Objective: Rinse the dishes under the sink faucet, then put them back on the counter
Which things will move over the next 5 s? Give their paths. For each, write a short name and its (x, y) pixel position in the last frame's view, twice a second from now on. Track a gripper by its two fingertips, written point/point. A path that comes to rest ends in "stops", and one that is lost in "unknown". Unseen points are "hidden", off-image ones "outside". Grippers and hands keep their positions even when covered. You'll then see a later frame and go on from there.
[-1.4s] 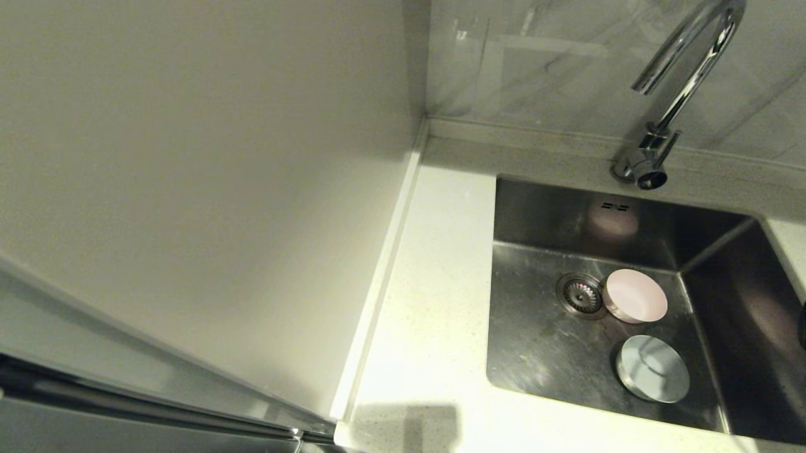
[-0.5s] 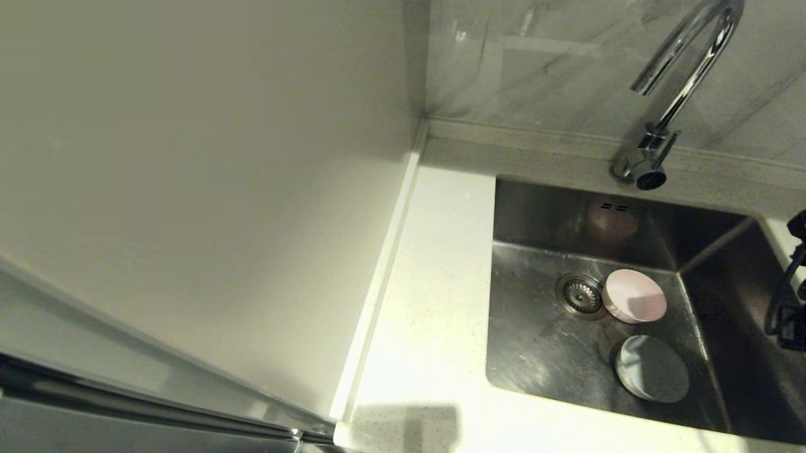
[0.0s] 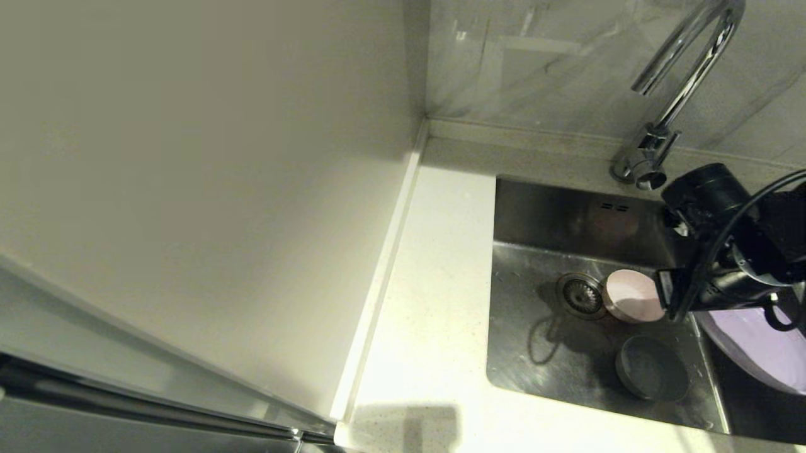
purple plate: (768, 337) (740, 323) (712, 309) (688, 299) (686, 301) (679, 306) (674, 310) stops
pink bowl: (635, 296) (635, 296) (635, 296) (635, 296) (635, 296) (635, 296) (635, 295) (635, 293) (635, 293) (628, 292) (618, 291)
robot's right gripper: (689, 303)/(693, 303) (626, 284)/(629, 284) (625, 279)/(628, 279) (630, 278)/(633, 278) (631, 282)/(634, 282) (622, 281)/(651, 280) (624, 266)/(671, 266) (657, 248)/(724, 249) (717, 251)/(774, 253) (735, 275)/(737, 275) (670, 218)/(671, 219)

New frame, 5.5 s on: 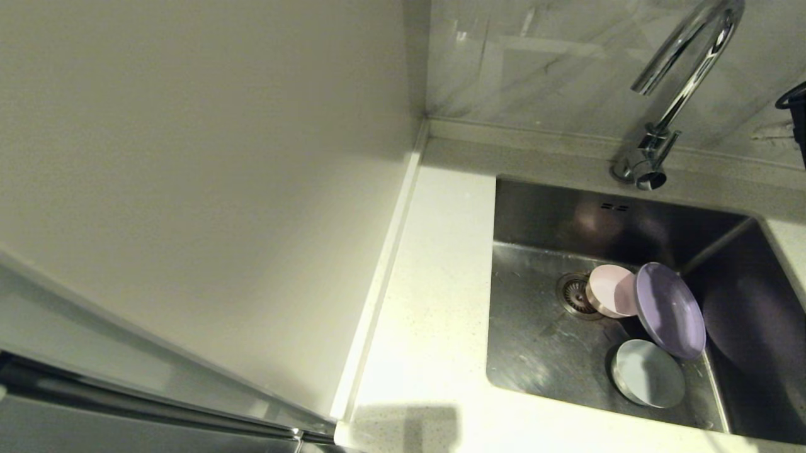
robot's right gripper: (755, 144)/(756, 146) (729, 139)/(729, 140) (692, 135)/(692, 136) (663, 147)/(663, 148) (670, 162)/(670, 164) (669, 162)/(669, 163) (673, 150)/(673, 151) (660, 149)/(660, 150) (661, 166)/(661, 167) (675, 182)/(675, 183) (727, 220)/(728, 221)

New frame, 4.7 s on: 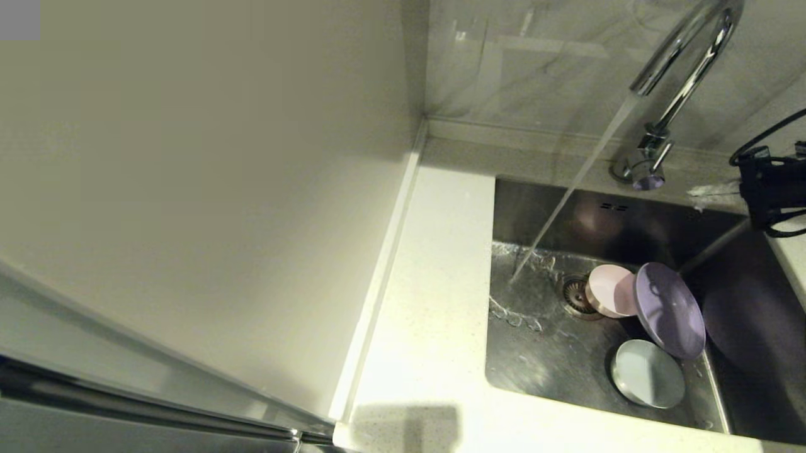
robot's right gripper: (689, 200)/(690, 201) (788, 212)/(789, 213) outside outside outside outside outside outside outside outside (646, 199)/(647, 199)

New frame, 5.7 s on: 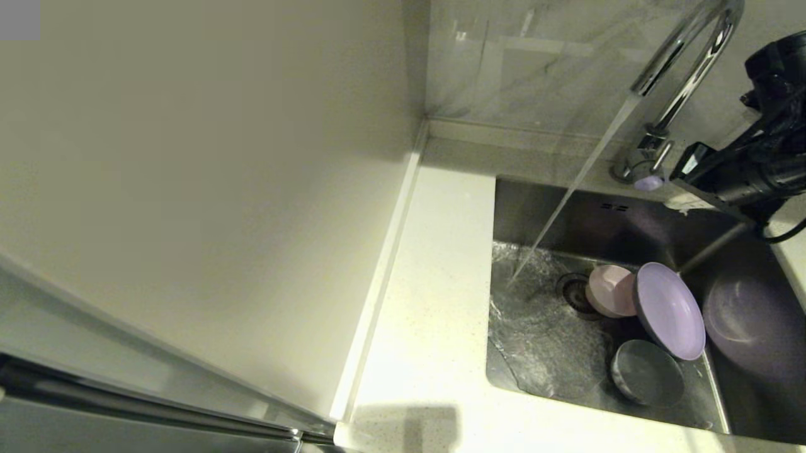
chrome faucet lever: (661, 157) (661, 157) (661, 157) (661, 157) (661, 157) (664, 158) (674, 156) stops
robot's right gripper: (669, 206)/(671, 206) (674, 222)/(675, 223) (700, 220)/(701, 221) (666, 218)/(666, 220) (655, 188)/(656, 189) (651, 174)/(651, 176) (660, 144)/(660, 145) (700, 131)/(699, 133) (735, 171)/(735, 173) (763, 285)/(765, 285) (743, 308)/(744, 307)

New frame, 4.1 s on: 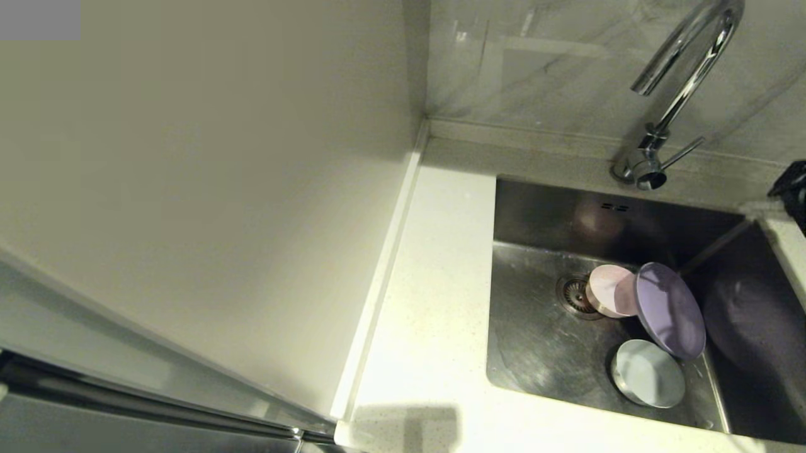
purple plate: (670, 311) (670, 311) (670, 311) (670, 311) (670, 311) (670, 311) (670, 311) (670, 311) (670, 311) (670, 311) (678, 295)
robot's right gripper: (741, 213)/(741, 214) (763, 292)/(765, 292) (728, 311)/(736, 303) (660, 328)/(688, 309) (633, 332)/(675, 321) (610, 321)/(652, 309) (613, 306)/(657, 294) (622, 300)/(670, 287) (623, 304)/(671, 292) (625, 302)/(658, 293) (642, 294)/(645, 293)

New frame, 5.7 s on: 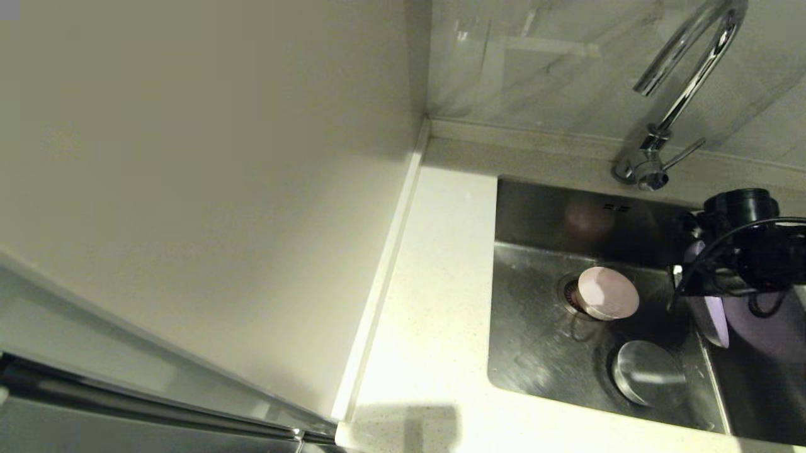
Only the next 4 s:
purple plate: (705, 294) (752, 347) (703, 321) hidden hidden hidden hidden hidden hidden
robot's right gripper: (693, 289)/(698, 289) (725, 327)/(730, 328) (693, 299)/(697, 300) outside outside outside outside outside outside

